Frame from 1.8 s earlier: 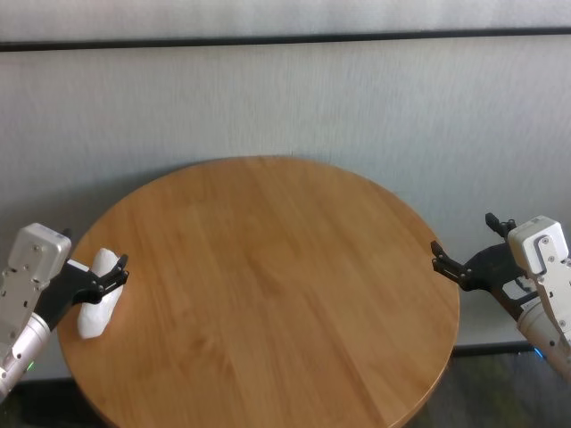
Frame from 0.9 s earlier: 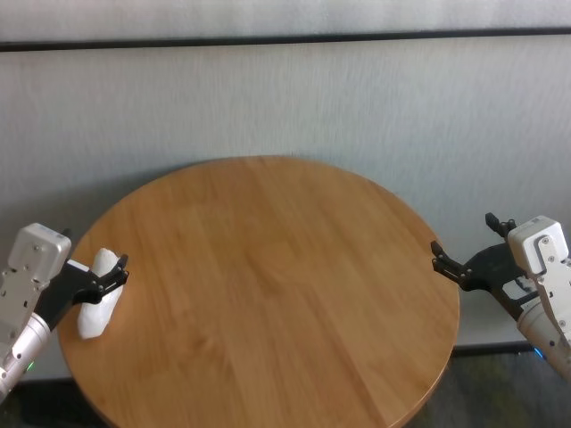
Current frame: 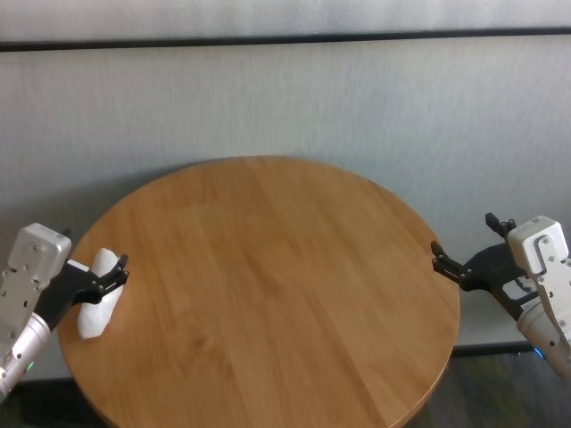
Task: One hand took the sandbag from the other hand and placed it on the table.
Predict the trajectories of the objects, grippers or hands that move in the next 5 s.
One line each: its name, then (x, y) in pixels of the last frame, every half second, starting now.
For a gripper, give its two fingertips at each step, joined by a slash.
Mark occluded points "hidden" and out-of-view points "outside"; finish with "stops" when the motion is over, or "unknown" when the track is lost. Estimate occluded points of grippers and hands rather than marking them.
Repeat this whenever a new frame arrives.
robot's left gripper: (71, 217)/(124, 243) (71, 217)/(124, 243) (71, 217)/(124, 243) (71, 218)/(124, 244) (75, 221)/(127, 246) (79, 228)/(131, 249) (83, 236)/(135, 255) (89, 256)/(140, 272) (79, 266)/(130, 283) (71, 267)/(122, 284) (69, 269)/(119, 285)

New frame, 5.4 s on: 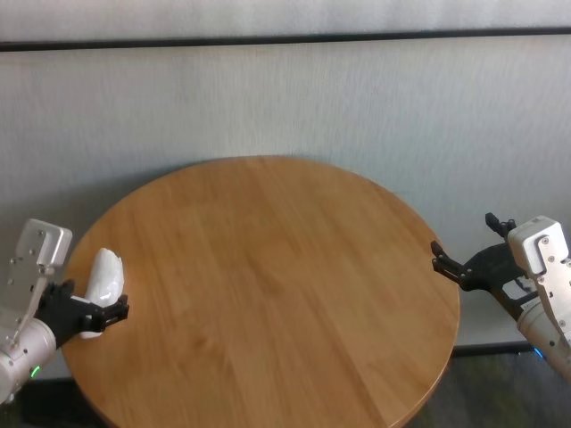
robot's left gripper: (74, 274)/(124, 289) (77, 282)/(126, 297) (79, 286)/(127, 300) (76, 288)/(125, 301) (76, 289)/(124, 301) (81, 289)/(120, 300) (88, 291)/(114, 298) (90, 292)/(110, 297) stops

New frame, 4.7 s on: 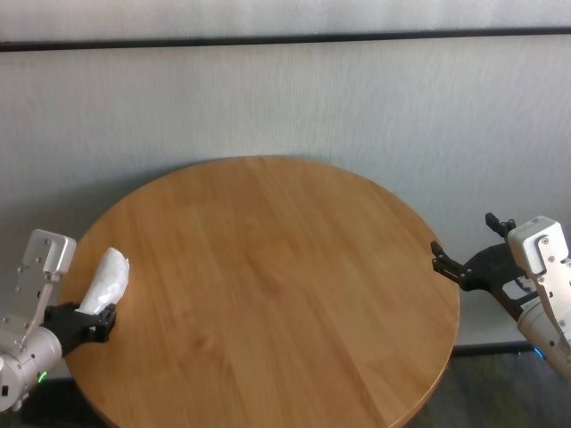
white sandbag: (103, 291) (103, 291) (103, 291) (99, 288) (107, 279) (131, 262) (150, 246) (157, 240) (169, 229) (189, 219) (219, 217)
robot's left gripper: (91, 292)/(109, 297) (91, 292)/(109, 297) (91, 292)/(109, 297) (87, 289)/(105, 294) (97, 277)/(115, 283) (124, 259)/(141, 267) (140, 246)/(157, 254) (147, 238)/(164, 246) (161, 227)/(177, 235) (183, 218)/(200, 227) (213, 215)/(229, 224)

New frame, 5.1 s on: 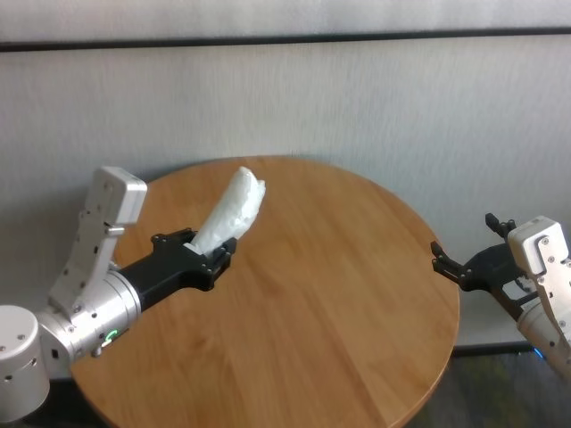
white sandbag: (226, 218) (253, 208) (273, 207) (293, 206) (303, 212) stops
robot's left gripper: (219, 214)/(236, 224) (248, 207)/(265, 218) (270, 205)/(286, 217) (284, 207)/(301, 219) (293, 210)/(309, 223) stops

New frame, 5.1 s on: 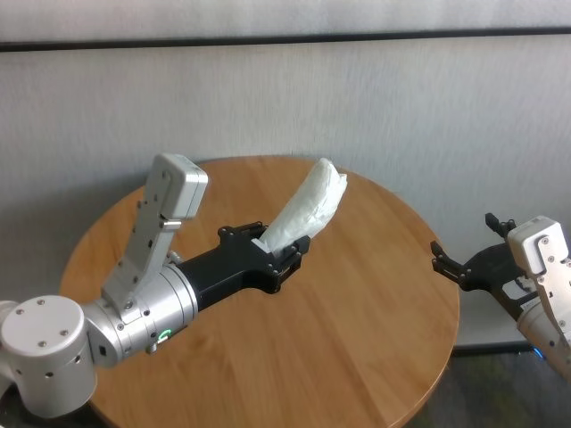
robot's right gripper: (433, 241)/(483, 216) (433, 238)/(483, 212) (427, 226)/(478, 196) (416, 217)/(466, 186) (406, 212)/(455, 185) (392, 203)/(437, 185) (377, 193)/(414, 187) (363, 189)/(394, 190) (353, 185)/(380, 191) (344, 182)/(367, 192) (331, 179)/(353, 193)

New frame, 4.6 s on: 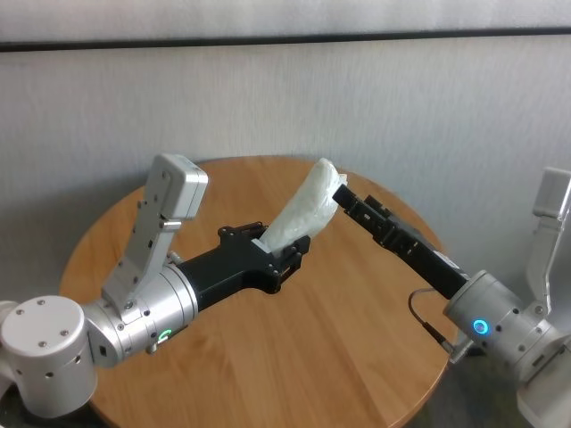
robot's right gripper: (342, 181)/(366, 192) (330, 179)/(352, 193) (317, 179)/(338, 194) (307, 177)/(328, 192) (304, 174)/(325, 189) (305, 174)/(323, 187) stops

